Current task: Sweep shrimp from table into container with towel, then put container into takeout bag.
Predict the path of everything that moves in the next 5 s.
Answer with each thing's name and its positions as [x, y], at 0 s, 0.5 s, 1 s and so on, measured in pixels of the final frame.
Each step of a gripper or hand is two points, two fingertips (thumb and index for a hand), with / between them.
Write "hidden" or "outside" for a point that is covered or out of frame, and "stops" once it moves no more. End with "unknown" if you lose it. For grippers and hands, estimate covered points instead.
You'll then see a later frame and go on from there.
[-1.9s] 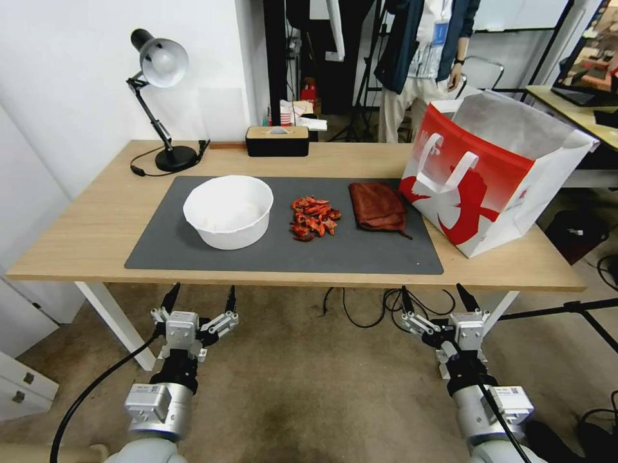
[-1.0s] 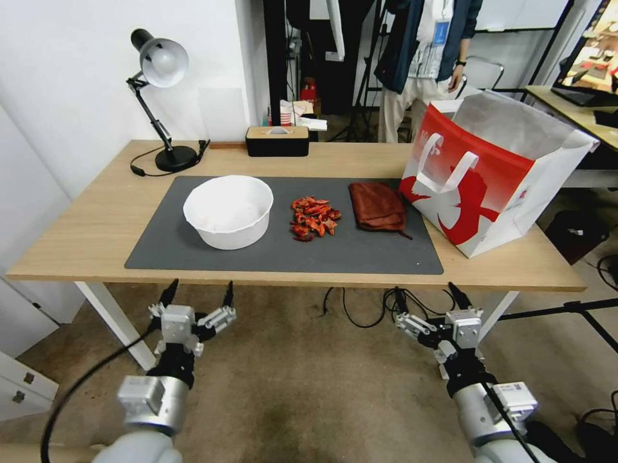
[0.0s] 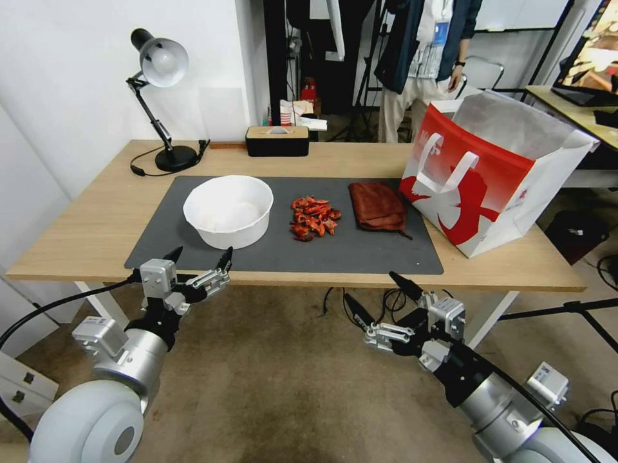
robot's left gripper: [181, 250]/[229, 250] [178, 246]/[226, 249] [188, 202]/[233, 225] [216, 183]/[239, 227] [235, 178]/[234, 221] [241, 202]/[227, 243] [245, 200]/[232, 238] [236, 209]/[223, 241] [233, 227]/[228, 240] [226, 237]/[226, 238] [213, 246]/[213, 246]
robot's right gripper: [393, 273]/[349, 295] [407, 264]/[362, 282] [409, 266]/[364, 284] [410, 269]/[365, 286] [417, 276]/[371, 293] [421, 285]/[375, 299] [422, 292]/[375, 304] [422, 284]/[375, 297] [423, 280]/[375, 293] stops

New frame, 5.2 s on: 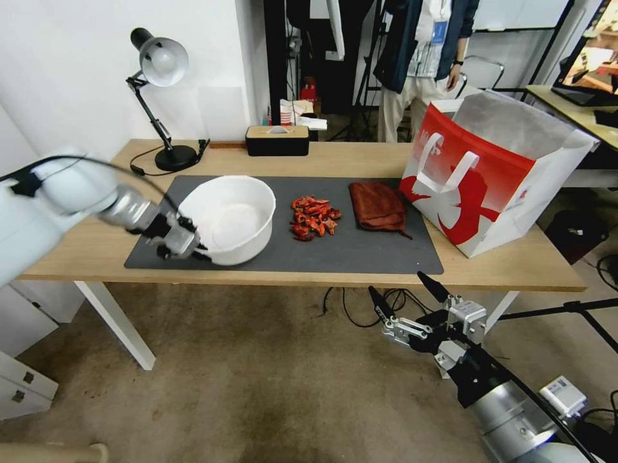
white plastic container: [227, 220] [238, 273] [242, 318] [251, 351] [267, 358] [278, 355] [282, 349] [279, 349] [277, 351] stops
robot's left gripper: [210, 262]/[210, 262] [203, 304]/[203, 304] [199, 351]/[199, 351] [204, 375]/[204, 375] [225, 376]/[225, 376] [237, 374]/[237, 374] [241, 369]/[241, 369] [237, 368]/[237, 368] [237, 371]/[236, 371] stops
robot's right gripper: [420, 274]/[372, 288] [418, 273]/[371, 289] [423, 270]/[376, 285] [434, 251]/[391, 259] [429, 230]/[392, 231] [414, 211]/[378, 211] [415, 199]/[378, 196] [396, 201]/[360, 200] [404, 204]/[368, 203] [400, 205]/[365, 203] [401, 210]/[366, 208]

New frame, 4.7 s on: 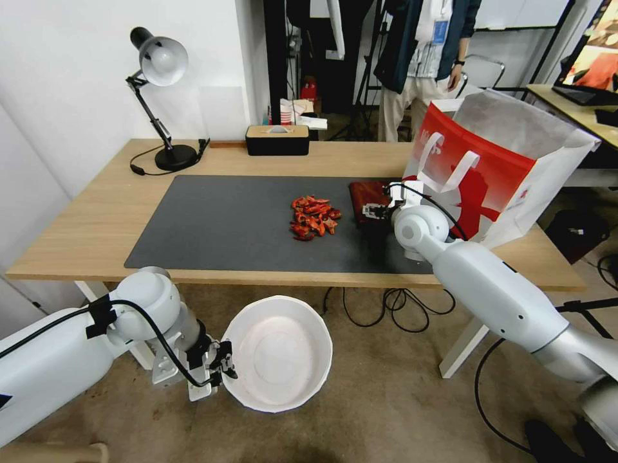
white plastic container: [276, 354] [277, 354] [278, 354] [280, 354] [280, 353] [280, 353] [283, 354] [295, 354] [301, 343] [305, 334] [307, 331]
reddish-brown towel: [378, 206] [377, 206] [377, 205] [377, 204] [375, 197] [372, 177] [366, 167] [350, 185] [339, 189] [335, 196] [337, 206]
robot's left gripper: [234, 375]/[234, 375] [235, 374]/[235, 374] [237, 376]/[237, 376] [239, 376]/[238, 376] [238, 374]/[238, 374] [235, 377]/[235, 377] [243, 378]/[242, 379] [260, 373]/[260, 373] [265, 373]/[265, 373] [271, 358]/[271, 358] [271, 352]/[271, 352]
robot's right gripper: [402, 206]/[367, 205] [398, 211]/[364, 209] [393, 212]/[366, 210] [385, 212]/[374, 211] [384, 204]/[382, 204] [378, 181]/[376, 181] [373, 172]/[372, 172] [360, 193]/[359, 193] [348, 188]/[347, 189] [345, 204]/[344, 205] [349, 218]/[347, 219]

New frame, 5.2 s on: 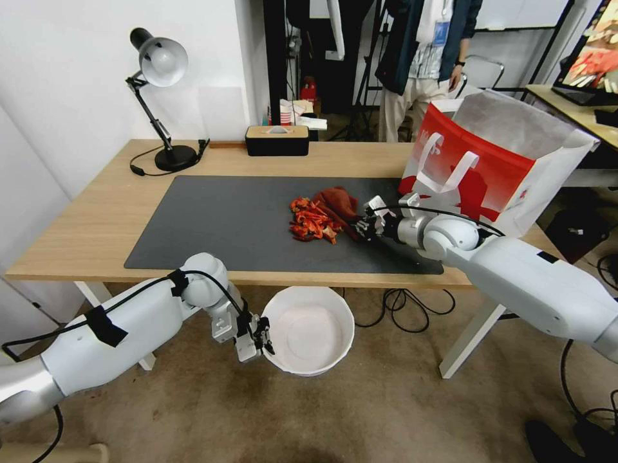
white plastic container: [307, 330] [304, 330] [295, 322] [292, 318] [292, 316] [291, 315] [291, 313] [292, 312] [289, 311] [277, 306] [267, 303]
reddish-brown towel: [338, 210] [333, 225] [337, 233] [338, 242] [333, 254] [329, 258] [326, 261] [323, 263] [323, 238] [330, 176] [327, 182]
pile of red shrimp: [313, 221] [307, 233] [304, 240] [301, 248] [296, 256] [292, 265] [287, 269] [283, 272] [281, 274] [279, 273] [276, 272]
human hand: [450, 86]/[449, 93] [468, 89]/[467, 95] [487, 91]/[486, 98] stops
robot's left gripper: [272, 351]/[272, 352] [270, 352]/[269, 352] [262, 345]/[262, 345] [259, 340]/[258, 340] [259, 338]/[259, 338] [258, 336]/[258, 336] [262, 336]/[262, 336] [260, 334]/[260, 334] [258, 332]/[258, 332] [246, 329]/[246, 329] [238, 327]/[238, 327]
robot's right gripper: [349, 225]/[348, 226] [346, 238]/[345, 239] [351, 245]/[350, 246] [352, 251]/[351, 253] [350, 262]/[349, 264] [348, 267]/[347, 269] [335, 263]/[334, 265] [342, 266]/[341, 268] [344, 244]/[343, 246] [348, 179]/[347, 180] [341, 183]/[340, 184]

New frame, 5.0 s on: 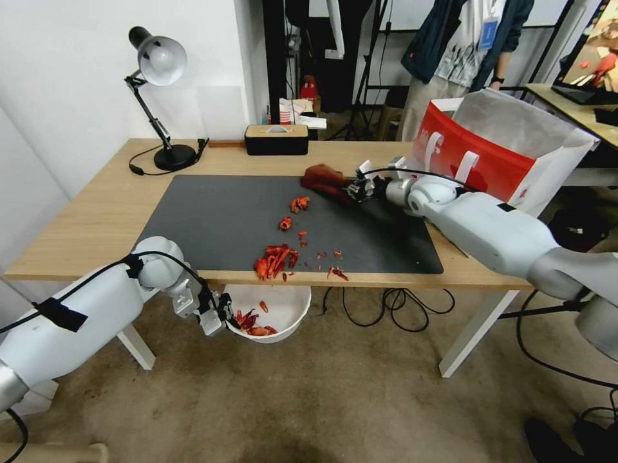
white plastic container: [267, 303] [271, 313] [281, 314] [280, 309] [283, 310] [295, 312] [287, 308] [273, 305] [265, 304] [263, 306] [268, 303]
reddish-brown towel: [327, 182] [314, 192] [319, 209] [311, 218] [308, 227] [313, 233] [314, 229] [304, 230] [289, 238] [276, 245] [269, 250]
pile of red shrimp: [276, 272] [277, 275] [278, 277] [277, 276] [277, 278] [279, 281] [276, 280] [271, 280] [267, 282] [265, 284] [267, 287]
robot's left gripper: [238, 327]/[238, 327] [242, 338]/[242, 338] [251, 341]/[251, 341] [250, 333]/[250, 333] [253, 335]/[252, 335] [268, 341]/[268, 341] [256, 330]/[256, 331] [236, 323]/[236, 323] [224, 328]/[224, 328] [240, 330]/[240, 330] [242, 326]/[242, 326]
robot's right gripper: [341, 183]/[340, 184] [327, 196]/[326, 197] [334, 217]/[334, 218] [323, 228]/[323, 229] [323, 238]/[322, 240] [331, 245]/[331, 247] [334, 246]/[333, 248] [320, 229]/[319, 231] [303, 250]/[303, 252] [296, 254]/[295, 256] [290, 257]/[289, 259]

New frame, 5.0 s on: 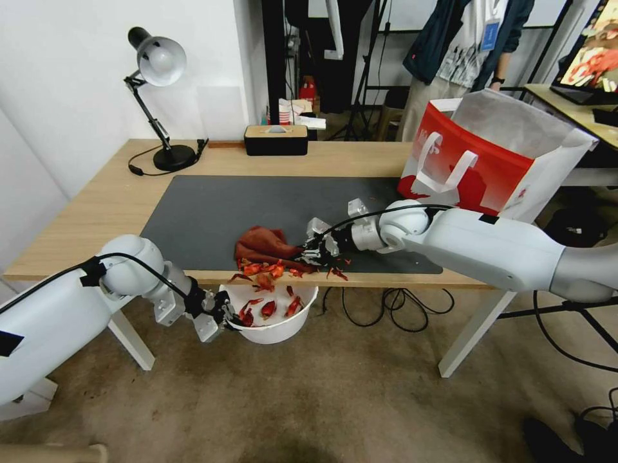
white plastic container: [268, 303] [272, 300] [275, 296] [275, 295] [277, 297] [285, 305] [298, 317] [324, 313] [323, 309] [319, 309] [309, 313]
reddish-brown towel: [269, 250] [267, 250] [264, 262] [260, 268] [257, 254] [274, 214] [327, 225] [336, 246] [331, 275] [331, 272] [350, 228]
pile of red shrimp: [267, 287] [269, 288] [271, 296] [272, 295] [274, 297] [284, 308] [303, 317] [324, 312] [322, 310] [317, 310] [308, 314]
robot's left gripper: [242, 326]/[242, 326] [246, 320]/[246, 320] [248, 316]/[248, 316] [248, 313]/[248, 313] [249, 315]/[249, 315] [255, 330]/[255, 330] [272, 347]/[272, 347] [294, 338]/[294, 338] [293, 332]/[293, 332] [289, 329]/[289, 329] [277, 338]/[277, 338]
robot's right gripper: [290, 257]/[289, 259] [286, 258]/[286, 260] [281, 269]/[281, 271] [278, 275]/[277, 277] [276, 258]/[275, 260] [292, 206]/[291, 208] [344, 227]/[343, 228] [354, 260]/[353, 261] [349, 295]/[349, 297] [353, 298]/[352, 300] [369, 228]/[367, 229]

